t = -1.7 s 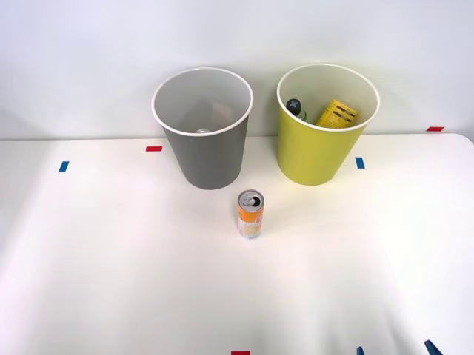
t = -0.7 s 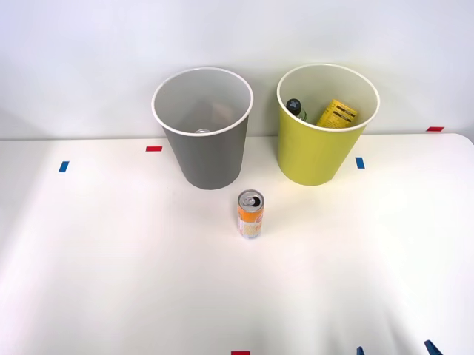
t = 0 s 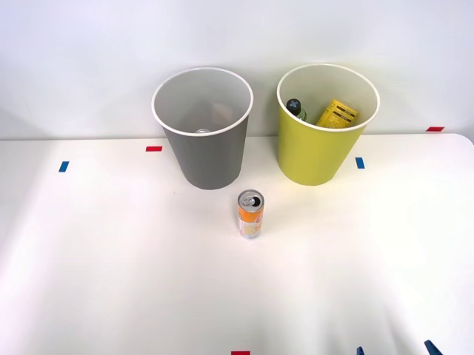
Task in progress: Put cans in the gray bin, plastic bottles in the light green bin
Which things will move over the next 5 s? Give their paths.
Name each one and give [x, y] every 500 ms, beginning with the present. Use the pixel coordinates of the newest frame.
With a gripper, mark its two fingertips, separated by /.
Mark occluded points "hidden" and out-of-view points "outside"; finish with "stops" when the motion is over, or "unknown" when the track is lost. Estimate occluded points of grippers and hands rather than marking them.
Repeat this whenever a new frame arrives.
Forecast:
robot's right gripper: [364, 351]/[427, 345] [364, 351]/[427, 345] [364, 351]/[427, 345] [364, 351]/[427, 345] [354, 354]/[415, 349] [325, 344]/[381, 326] [294, 297]/[344, 276] [268, 261]/[315, 239] [251, 237]/[296, 217] [234, 220]/[277, 202] [235, 210]/[270, 194]

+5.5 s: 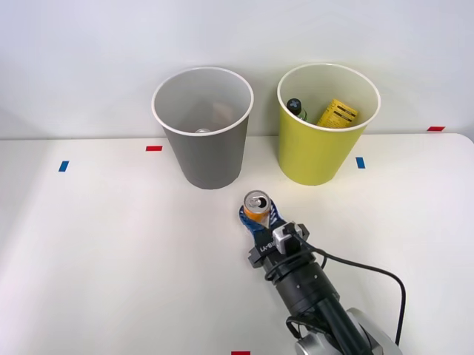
orange and white drink can: [256, 214] [261, 213] [265, 207] [258, 176] [233, 123] [206, 85] [193, 70] [197, 58] [196, 115] [210, 129] [221, 135]
robot's right gripper: [251, 202]/[253, 201] [256, 201]/[256, 201] [258, 192]/[259, 191] [251, 161]/[251, 160] [222, 99]/[223, 98] [198, 66]/[199, 66] [184, 50]/[185, 50] [185, 39]/[195, 37] [160, 47]/[210, 33] [166, 70]/[222, 56] [207, 112]/[261, 97]

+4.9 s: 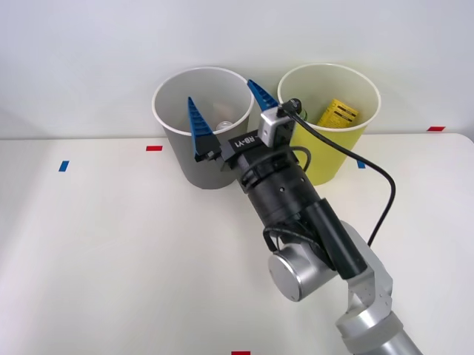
robot's right gripper: [193, 99]/[247, 84] [251, 164]/[304, 149] [304, 232]/[359, 217] [345, 273]/[403, 258] [357, 287]/[418, 275] [351, 286]/[408, 278] [358, 316]/[415, 307] outside outside stops

